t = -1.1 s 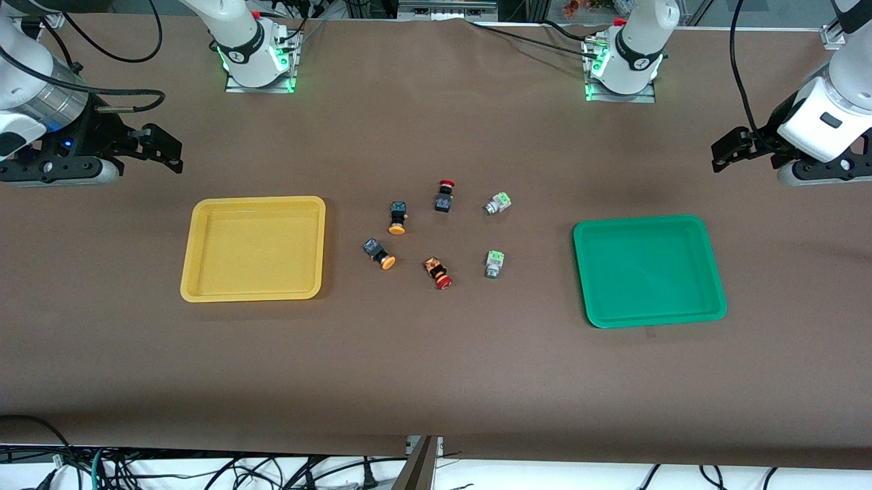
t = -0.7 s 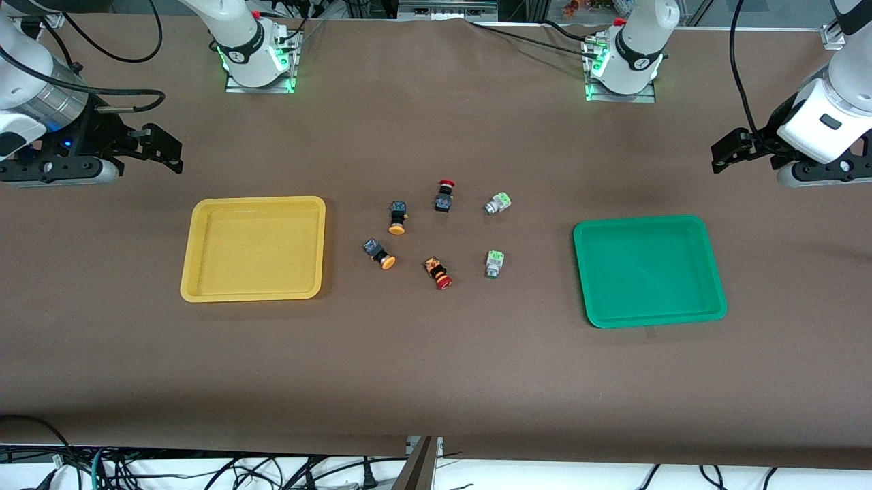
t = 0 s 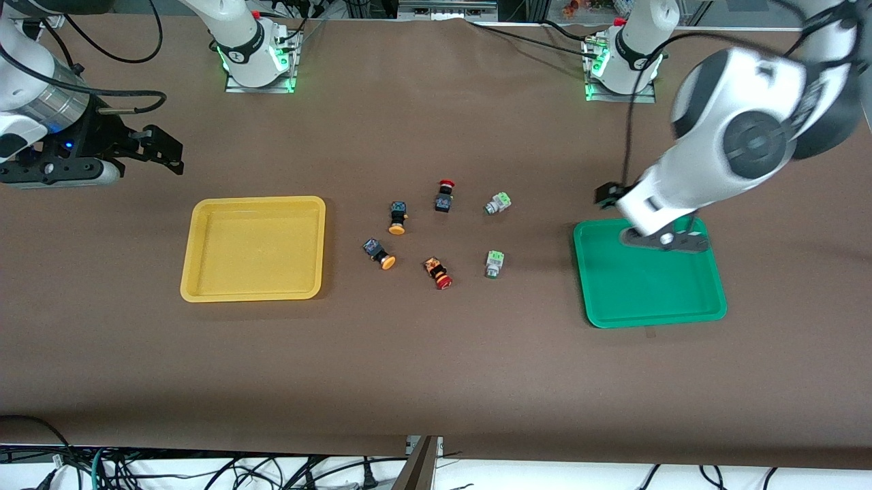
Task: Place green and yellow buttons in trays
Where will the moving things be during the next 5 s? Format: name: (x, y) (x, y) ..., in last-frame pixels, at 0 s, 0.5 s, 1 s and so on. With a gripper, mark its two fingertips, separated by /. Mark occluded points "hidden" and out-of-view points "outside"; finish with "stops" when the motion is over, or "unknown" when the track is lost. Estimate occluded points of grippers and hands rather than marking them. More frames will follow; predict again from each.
green push button: (495, 264) hidden hidden hidden hidden hidden hidden (620, 270) stops
yellow push button: (379, 253) (379, 253) (379, 253) (379, 253) (379, 253) (374, 255) (361, 259) (337, 264) (259, 268) (259, 257) (262, 253)
robot's left gripper: (604, 205)/(651, 209) (491, 255)/(531, 256) (471, 264)/(506, 265) (483, 264)/(498, 264) (547, 261)/(564, 263) (616, 269)/(632, 276) (588, 255)/(622, 269) (512, 206)/(546, 222) (489, 198)/(519, 214) (487, 199)/(507, 210) (525, 211)/(540, 218)
robot's right gripper: (126, 173)/(179, 171) (168, 198)/(217, 194) (263, 246)/(304, 238) (331, 249)/(366, 238) (348, 247)/(381, 236) (354, 247)/(385, 237) (362, 245)/(378, 240) (322, 250)/(338, 246) (241, 254)/(256, 250) (240, 243)/(260, 239) (275, 234)/(305, 231)

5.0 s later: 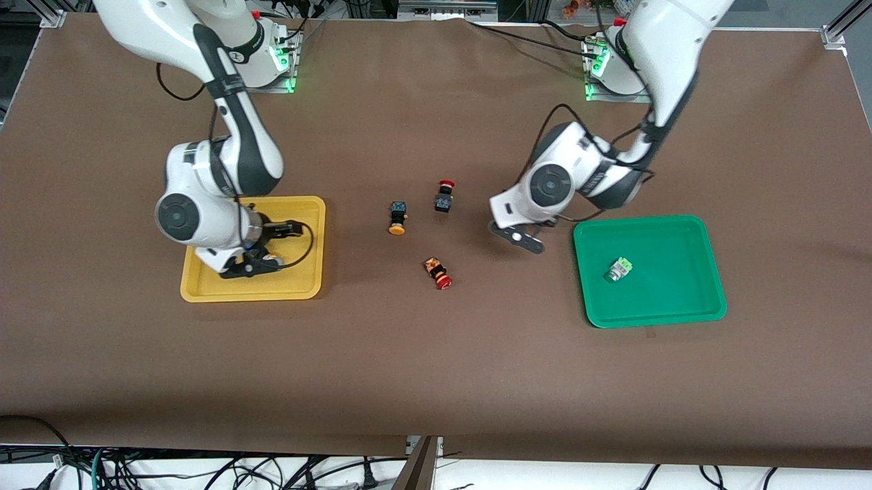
yellow push button: (398, 218) (398, 218) (398, 218) hidden hidden hidden hidden hidden (293, 245) stops
robot's left gripper: (516, 210)/(531, 217) (640, 241)/(655, 252) (669, 264)/(681, 277) (671, 251)/(703, 281) (712, 213)/(762, 238) (719, 197)/(773, 199) (715, 193)/(767, 193) stops
robot's right gripper: (268, 237)/(299, 232) (355, 206)/(385, 210) (392, 201)/(420, 207) (390, 206)/(415, 212) (392, 212)/(405, 215) (343, 220)/(358, 220) (281, 231)/(297, 231) (270, 248)/(298, 246) (236, 230)/(277, 224) (158, 163)/(206, 154) (139, 160)/(189, 152)

